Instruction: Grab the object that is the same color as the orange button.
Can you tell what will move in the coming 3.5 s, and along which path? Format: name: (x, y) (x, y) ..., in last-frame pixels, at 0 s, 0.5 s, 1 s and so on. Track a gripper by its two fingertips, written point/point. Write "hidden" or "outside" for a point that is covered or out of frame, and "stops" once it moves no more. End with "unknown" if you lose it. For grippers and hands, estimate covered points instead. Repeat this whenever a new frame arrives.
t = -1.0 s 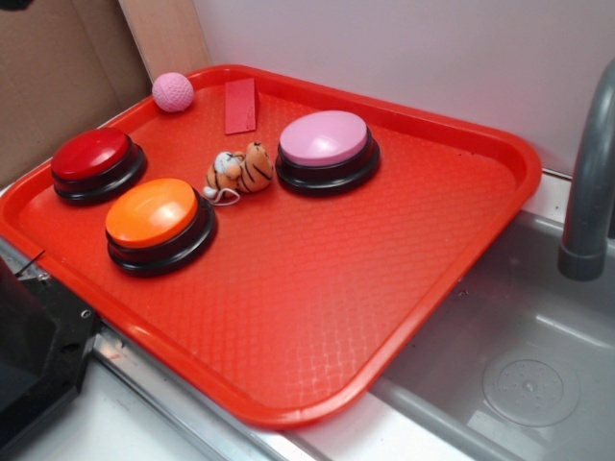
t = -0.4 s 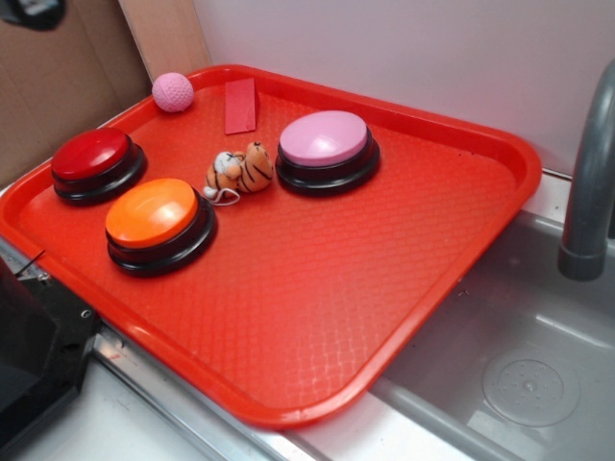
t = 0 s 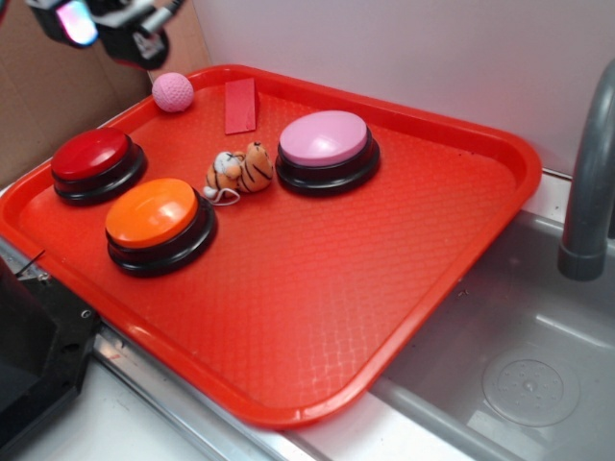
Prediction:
orange striped plush tiger: (240, 171) (240, 171) (240, 171) (240, 170) (237, 163) (230, 150) (203, 98) hidden
robot's right gripper: (104, 64)/(156, 78) (184, 112)/(233, 129) (217, 153)/(262, 175) (229, 177)/(270, 206) (222, 185)/(260, 209) (225, 188)/(251, 203) (193, 135)/(223, 144) (148, 22)/(181, 22)

